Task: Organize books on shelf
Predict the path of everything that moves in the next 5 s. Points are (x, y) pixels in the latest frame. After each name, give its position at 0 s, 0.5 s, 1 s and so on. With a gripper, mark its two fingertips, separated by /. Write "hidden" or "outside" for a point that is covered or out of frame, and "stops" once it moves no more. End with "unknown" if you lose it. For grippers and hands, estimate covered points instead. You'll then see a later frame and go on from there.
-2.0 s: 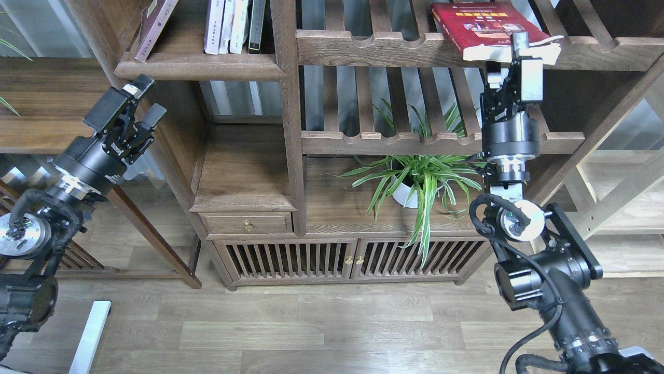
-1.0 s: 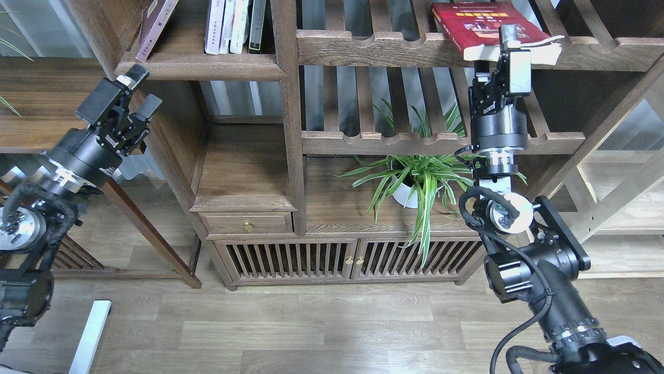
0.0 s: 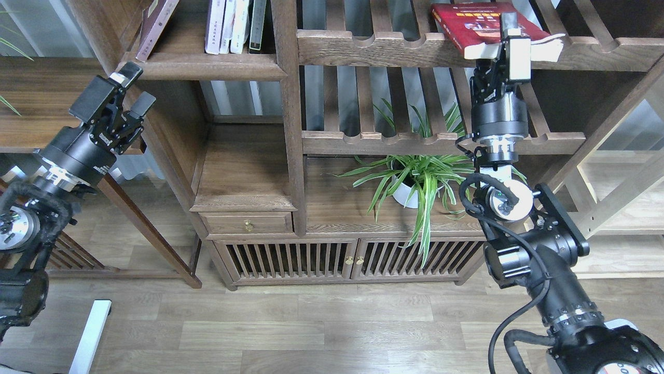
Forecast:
red paperback book: (493, 27) (497, 26) (503, 22) (511, 19) (511, 21) (520, 13) (507, 22) (473, 28) (438, 37) (396, 62) (353, 86)
robot's left gripper: (130, 65)/(180, 99) (126, 63)/(176, 97) (125, 62)/(175, 96) (125, 62)/(175, 96) (125, 63)/(175, 97) (130, 65)/(180, 99) (145, 71)/(192, 107) (180, 64)/(224, 107) (219, 69)/(258, 118) (262, 88)/(297, 139) (269, 103)/(304, 151)
robot's right gripper: (518, 31)/(463, 33) (513, 38)/(463, 40) (519, 23)/(485, 23) (512, 24)/(501, 24) (505, 37)/(497, 37) (520, 18)/(511, 18) (496, 47)/(488, 48) (473, 46)/(464, 48) (438, 59)/(430, 62) (395, 88)/(387, 90) (351, 108)/(344, 112)

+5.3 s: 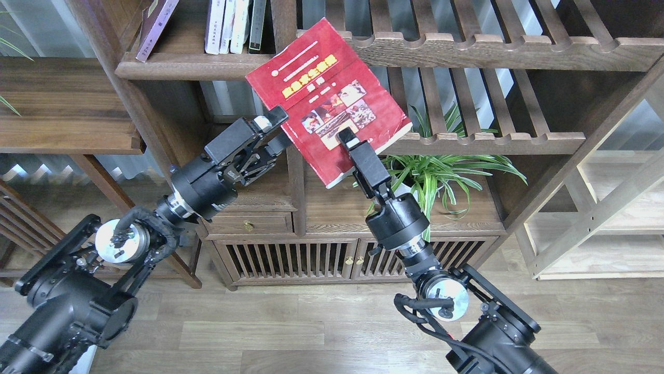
red paperback book: (327, 102) (319, 115) (315, 120) (312, 116) (308, 123) (308, 124) (304, 124) (293, 123) (277, 127) (261, 133) (242, 130)
robot's left gripper: (282, 102)/(318, 150) (301, 115)/(332, 155) (302, 112)/(329, 145) (304, 113)/(315, 126) (301, 136)/(308, 145) (301, 136)/(306, 142) (301, 138)/(304, 140) (291, 137)/(293, 140) (277, 146)/(279, 148) (257, 149)/(260, 152) (239, 146)/(242, 150)
robot's right gripper: (342, 123)/(335, 127) (335, 133)/(328, 138) (332, 142)/(325, 146) (332, 142)/(325, 147) (332, 142)/(325, 147) (333, 141)/(325, 146) (339, 138)/(321, 150) (359, 134)/(312, 166) (379, 122)/(330, 151) (416, 125)/(367, 147) (427, 130)/(378, 149)

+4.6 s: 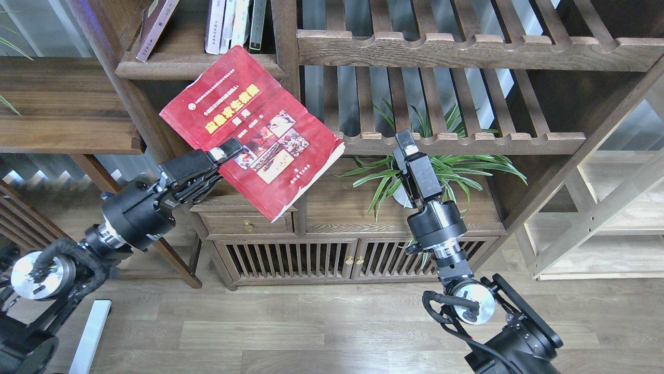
red paperback book: (252, 131) (238, 130) (204, 113) (165, 97) (122, 86) (90, 48) (76, 15) (71, 1) (71, 0) (91, 0) (132, 0)
robot's left gripper: (249, 147)/(252, 150) (234, 144)/(237, 148) (205, 129)/(210, 133) (167, 114)/(172, 119) (119, 98)/(124, 106) (88, 57)/(95, 68) (57, 6)/(65, 20) outside outside outside outside

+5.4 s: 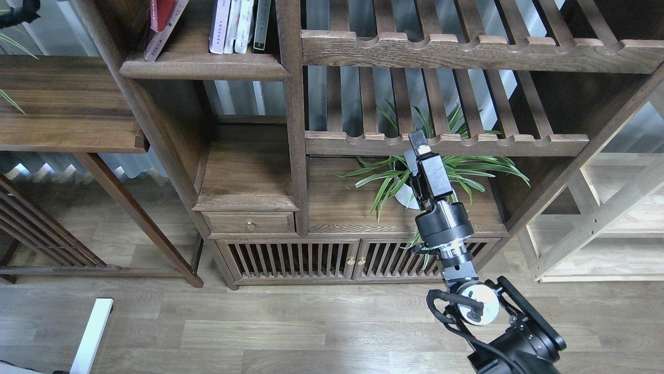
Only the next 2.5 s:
red paperback book: (164, 0) (172, 2) (158, 17) (148, 26) stops
robot's left gripper: outside outside/(205, 13) outside outside/(162, 8) outside/(160, 31) outside/(178, 63)
robot's right gripper: (436, 133)/(387, 149) (437, 136)/(388, 152) (437, 139)/(388, 155) (436, 139)/(387, 155) (435, 137)/(386, 153) (433, 112)/(382, 129)

